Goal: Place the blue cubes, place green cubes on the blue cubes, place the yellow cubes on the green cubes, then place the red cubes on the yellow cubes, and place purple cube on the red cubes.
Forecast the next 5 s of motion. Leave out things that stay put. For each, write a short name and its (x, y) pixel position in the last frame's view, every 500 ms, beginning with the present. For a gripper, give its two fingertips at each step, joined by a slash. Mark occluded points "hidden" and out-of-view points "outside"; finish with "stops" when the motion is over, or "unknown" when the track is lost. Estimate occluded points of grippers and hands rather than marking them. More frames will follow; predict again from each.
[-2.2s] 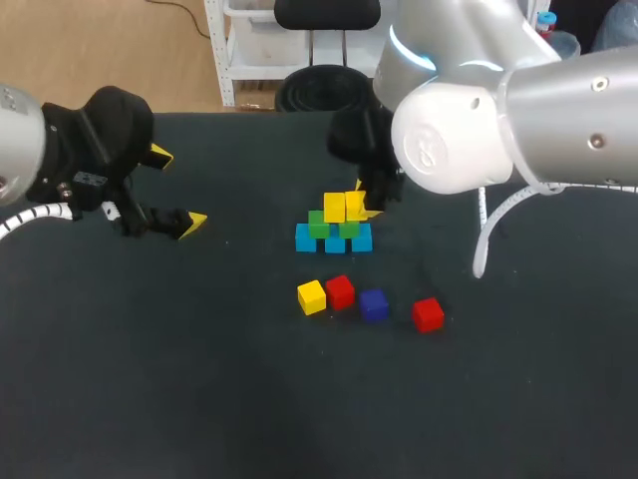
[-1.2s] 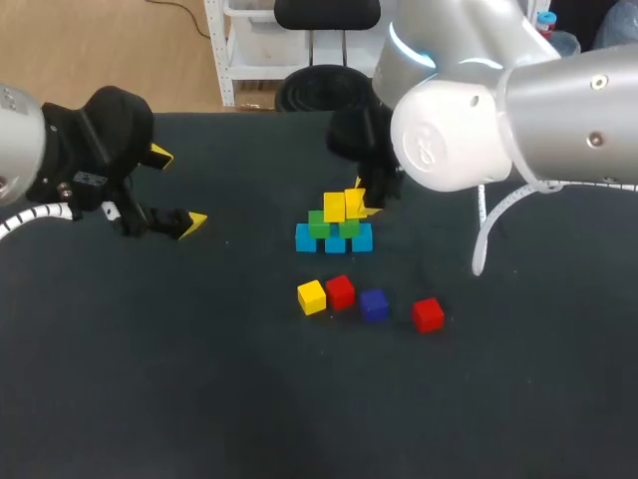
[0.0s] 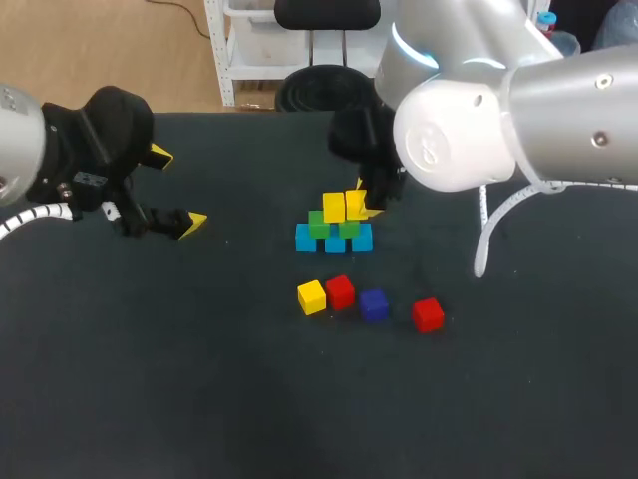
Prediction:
yellow cube: (357, 205) (357, 205) (357, 206) (356, 206) (365, 213) (407, 223) (452, 223) stops
robot's right gripper: (366, 213)/(363, 197) (366, 213)/(363, 198) (366, 214)/(363, 198) (366, 214)/(363, 198) (366, 214)/(363, 198) (368, 221)/(362, 190) (391, 224)/(385, 180) (440, 227)/(425, 182) (469, 222)/(453, 187) (465, 227)/(451, 202) (459, 227)/(448, 208)

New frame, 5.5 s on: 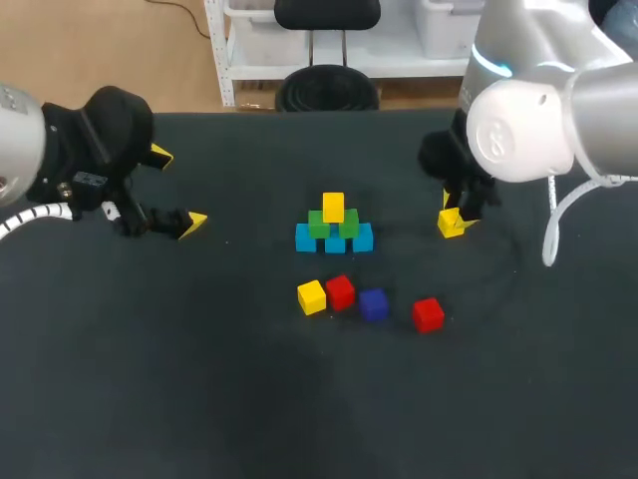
yellow cube: (451, 223) (448, 217) (426, 198) (403, 194) (380, 191) (370, 195) (365, 200) (362, 203) (359, 207) stops
robot's right gripper: (460, 225)/(451, 209) (456, 218)/(449, 204) (432, 201)/(427, 186) (399, 198)/(395, 183) (385, 194)/(382, 179) (376, 202)/(374, 187) (372, 203)/(370, 188) (368, 211)/(366, 196) stops

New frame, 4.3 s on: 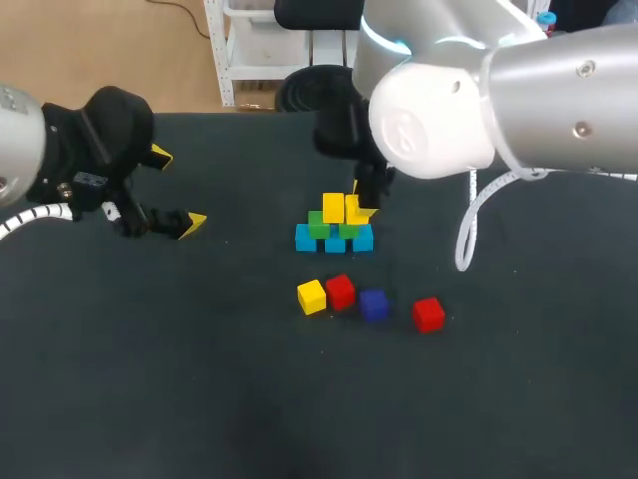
robot's right gripper: (363, 212)/(361, 197) (364, 211)/(362, 196) (363, 208)/(361, 193) (361, 207)/(359, 192) (360, 209)/(358, 194) (360, 210)/(358, 195) (362, 221)/(356, 183) (371, 215)/(364, 175) (391, 199)/(390, 188) (383, 189)/(382, 189) (373, 185)/(373, 184)

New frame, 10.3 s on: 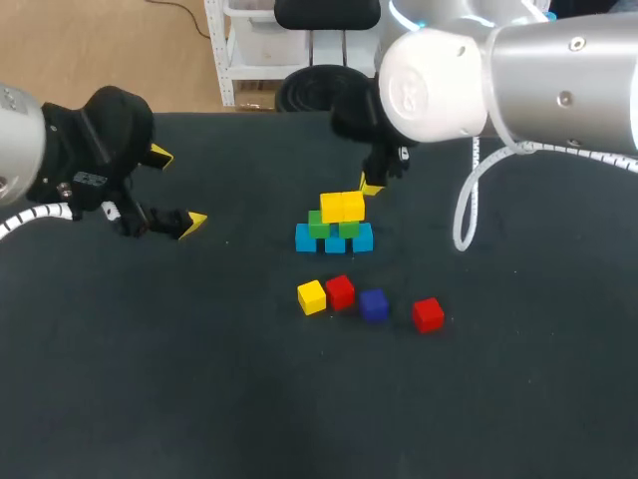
robot's left gripper: (166, 163)/(196, 219) (166, 163)/(196, 219) (166, 163)/(196, 219) (166, 163)/(196, 219) (166, 163)/(196, 219) (166, 163)/(196, 219) (165, 182)/(192, 240) (206, 205)/(230, 263) (231, 233)/(254, 286) (277, 250)/(302, 302) (291, 261)/(319, 311)
robot's right gripper: (368, 192)/(368, 192) (373, 186)/(373, 186) (405, 185)/(405, 185) (460, 185)/(460, 184) (479, 219)/(486, 206) (477, 234)/(492, 199) stops

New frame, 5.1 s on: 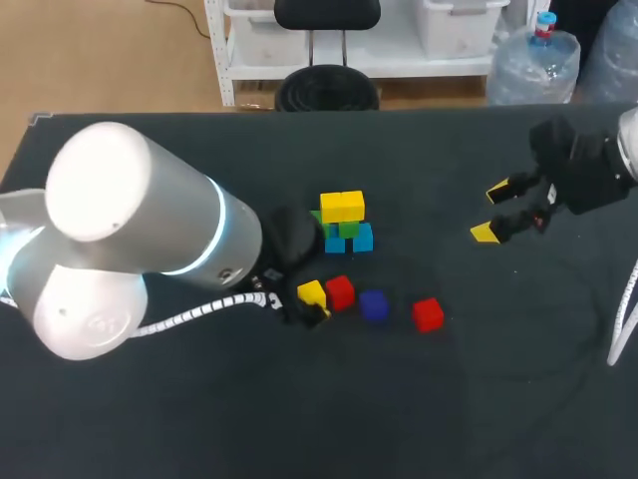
yellow cube: (312, 297) (312, 297) (312, 297) (312, 297) (312, 297) (312, 294) (302, 275) (265, 247) (265, 228) (274, 217) (278, 211)
robot's left gripper: (293, 264)/(320, 313) (301, 276)/(324, 318) (303, 278)/(323, 318) (300, 276)/(319, 314) (300, 276)/(316, 315) (303, 286)/(310, 302) (297, 266)/(301, 283) (259, 231)/(259, 249) (259, 216)/(259, 233) (270, 206)/(270, 223) (277, 193)/(278, 209)

